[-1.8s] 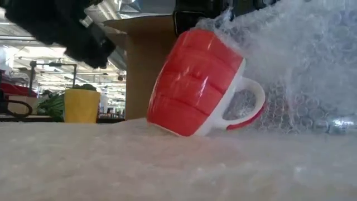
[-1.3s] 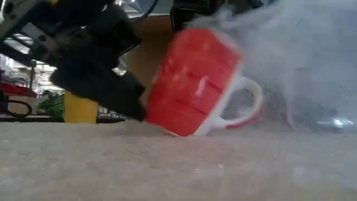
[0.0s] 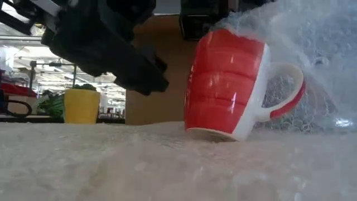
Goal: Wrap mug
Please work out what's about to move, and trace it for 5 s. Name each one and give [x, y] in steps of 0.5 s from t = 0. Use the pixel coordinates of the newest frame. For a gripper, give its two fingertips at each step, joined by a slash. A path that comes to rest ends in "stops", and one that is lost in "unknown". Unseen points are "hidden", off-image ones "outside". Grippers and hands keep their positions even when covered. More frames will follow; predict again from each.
red and white mug: [233, 86] [231, 86] [229, 85] [225, 86] [225, 86] [216, 86] [206, 86] [201, 86] [200, 86] [201, 87] [207, 88]
clear bubble wrap sheet: [221, 126] [220, 126] [219, 126] [218, 124] [218, 124] [216, 123] [215, 122] [214, 121] [214, 121] [213, 120] [208, 115]
left black gripper: [147, 95]/[167, 88] [151, 113]/[165, 105] [156, 131]/[163, 123] [133, 135]/[156, 134] [134, 135]/[157, 134] [138, 136]/[157, 135] [142, 137]/[158, 136] [144, 138]/[158, 137] [143, 139]/[158, 138] [144, 139]/[159, 137] [153, 138]/[166, 135]
right black gripper: [234, 39]/[249, 42] [232, 34]/[247, 37] [230, 28]/[245, 32] [226, 13]/[242, 17] [226, 13]/[242, 17] [216, 14]/[232, 17] [207, 14]/[223, 17] [200, 13]/[216, 16] [198, 12]/[215, 15] [195, 12]/[211, 14] [185, 15]/[201, 16]

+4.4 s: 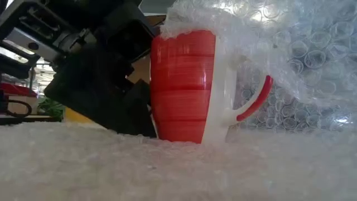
red and white mug: [200, 87] [206, 88] stops
clear bubble wrap sheet: [214, 121] [211, 116] [197, 111] [192, 109] [191, 108] [187, 107] [180, 105] [176, 104] stops
left black gripper: [143, 139]/[157, 138] [151, 137]/[165, 135] [160, 139]/[172, 136] stops
right black gripper: [197, 11]/[213, 14] [189, 13]/[205, 15] [171, 22]/[186, 20] [164, 15]/[180, 12] outside outside outside [156, 17]/[172, 13] [155, 21]/[170, 17] [153, 21]/[169, 16] [151, 20]/[167, 16]

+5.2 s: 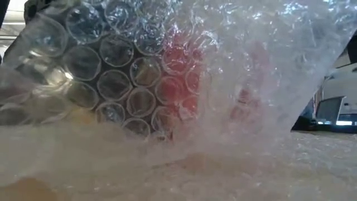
clear bubble wrap sheet: [177, 104] [176, 101] [170, 103] [170, 103] [170, 103] [170, 103] [170, 103] [169, 103] [167, 106] [170, 113] [170, 116]
right black gripper: [151, 20]/[166, 16] outside [156, 20]/[172, 16] [156, 18]/[172, 15] [156, 16]/[172, 13] [156, 14]/[172, 11] [156, 14]/[172, 11] [156, 14]/[172, 11] [162, 16]/[177, 13] [167, 25]/[182, 21] [170, 32]/[185, 29]

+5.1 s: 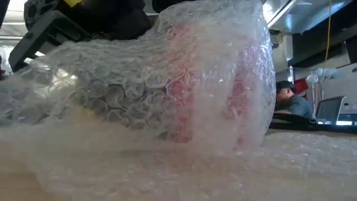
clear bubble wrap sheet: [170, 117] [170, 116] [170, 113] [170, 112] [169, 111] [169, 111] [169, 111] [169, 111] [166, 109] [160, 106] [164, 104]
left black gripper: [165, 141]/[174, 137] [165, 141]/[174, 137] [165, 141]/[174, 137] [165, 141]/[175, 137] [165, 140]/[175, 136] [165, 140]/[175, 136] [165, 141]/[174, 137] [165, 141]/[174, 137] [163, 141]/[173, 136] [154, 142]/[167, 135] [160, 139]/[171, 133]
right black gripper: [171, 34]/[186, 30] [171, 34]/[186, 30] [169, 26]/[184, 23] [169, 23]/[184, 20] [172, 19]/[187, 16] [172, 20]/[187, 17] [169, 18]/[184, 15] [169, 17]/[184, 14] [166, 17]/[181, 14] [157, 18]/[172, 15] outside

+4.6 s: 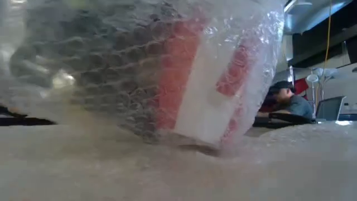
red and white mug: [205, 84] [218, 83] [215, 87] [214, 88] [212, 89] stops
clear bubble wrap sheet: [160, 106] [165, 104] [172, 106] [174, 108] stops
left black gripper: [152, 142]/[165, 135] [162, 138]/[173, 132] [148, 133]/[161, 127] [138, 121]/[153, 115] [128, 109]/[145, 103] [92, 109]/[111, 99] [45, 76]/[72, 53] [21, 70]/[49, 41] [12, 82]/[39, 52] [11, 83]/[39, 53] [10, 84]/[38, 53]

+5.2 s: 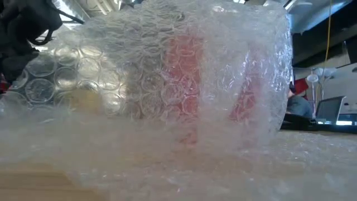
clear bubble wrap sheet: [176, 109] [172, 107] [168, 103] [168, 104] [168, 104] [168, 104] [168, 104] [167, 104] [168, 105] [170, 106] [172, 107]
left black gripper: [10, 85]/[38, 54] [19, 61]/[52, 34] [3, 38]/[39, 42] [2, 42]/[37, 52] [2, 38]/[39, 52] [3, 33]/[41, 51] [16, 39]/[55, 62] [41, 51]/[77, 76] [39, 50]/[67, 67] [20, 42]/[39, 52] [21, 42]/[44, 52]

